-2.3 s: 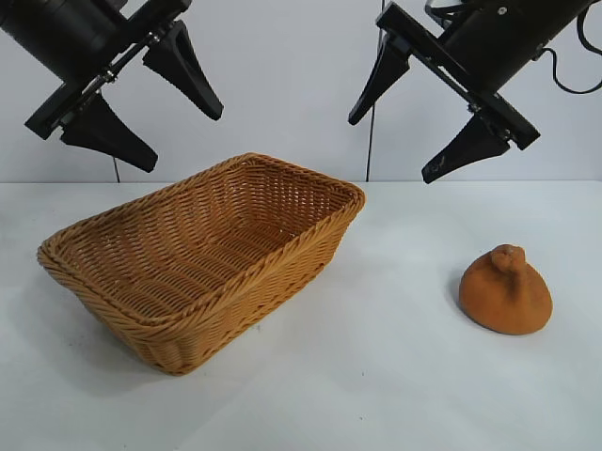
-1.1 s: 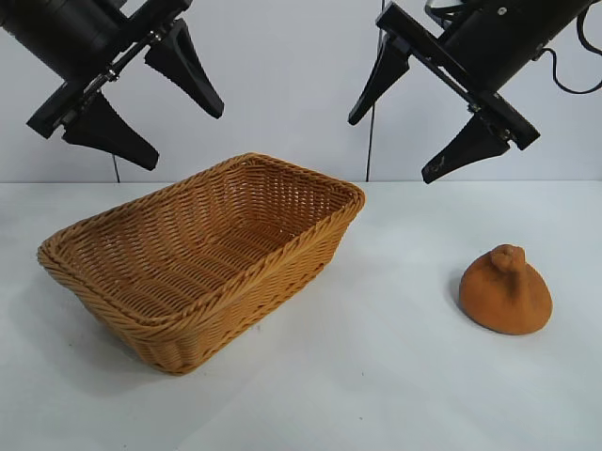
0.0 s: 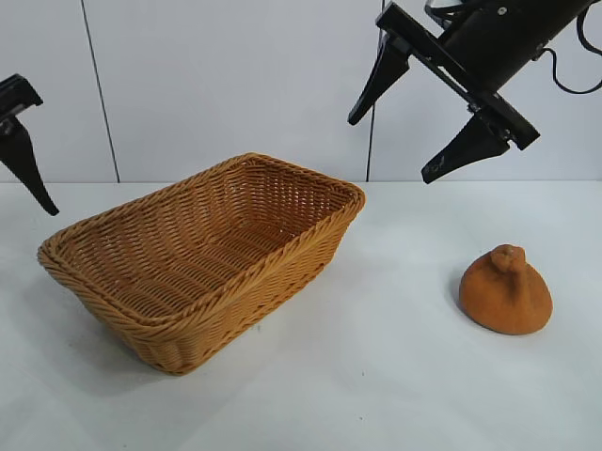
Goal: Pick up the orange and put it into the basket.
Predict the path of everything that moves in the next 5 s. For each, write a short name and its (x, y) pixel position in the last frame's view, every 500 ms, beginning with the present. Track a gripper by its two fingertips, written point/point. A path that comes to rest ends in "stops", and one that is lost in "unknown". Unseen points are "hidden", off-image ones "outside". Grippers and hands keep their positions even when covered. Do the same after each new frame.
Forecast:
woven wicker basket: (200, 260) (200, 260) (200, 260) (202, 262) (262, 235) (271, 259) (275, 273) stops
robot's left gripper: (16, 288)/(76, 243) (68, 357)/(118, 313) (90, 346)/(109, 328) (122, 282)/(129, 277) (147, 244)/(155, 241) (152, 272)/(160, 270) (147, 282)/(175, 274) (125, 202)/(180, 190) (28, 134)/(85, 137) outside/(9, 144) outside

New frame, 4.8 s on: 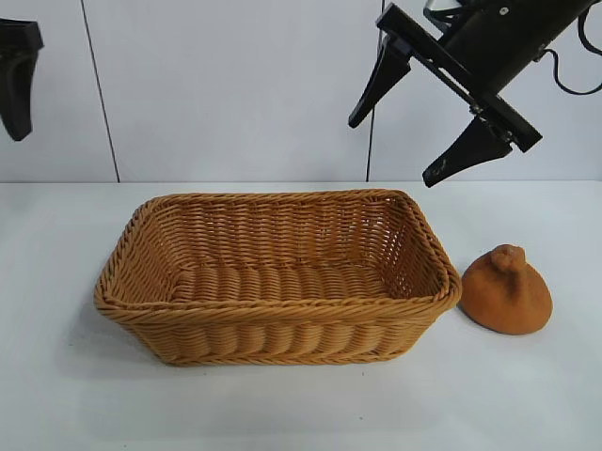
soft toy orange: (505, 291) (505, 291) (505, 291) (505, 291) (505, 291) (505, 291) (509, 269) (498, 161) (373, 132) (284, 198) (276, 270)
robot's right gripper: (366, 154)/(412, 188) (366, 154)/(412, 188) (366, 156)/(412, 189) (406, 190)/(458, 213) (514, 199)/(571, 218) (483, 300)/(531, 314) (508, 254)/(512, 255) (497, 125)/(502, 126) (317, 140)/(321, 142) (277, 266)/(281, 267) (256, 281)/(313, 288)

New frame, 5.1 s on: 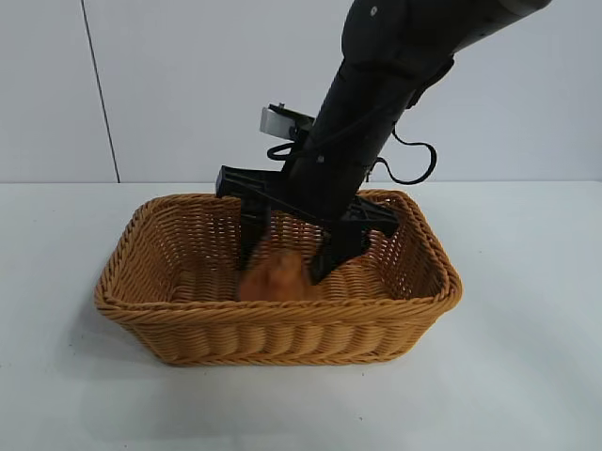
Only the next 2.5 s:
robot's right gripper: (262, 261)/(322, 265) (309, 126)/(367, 124) (467, 109)/(526, 111) (536, 127)/(599, 130) outside outside

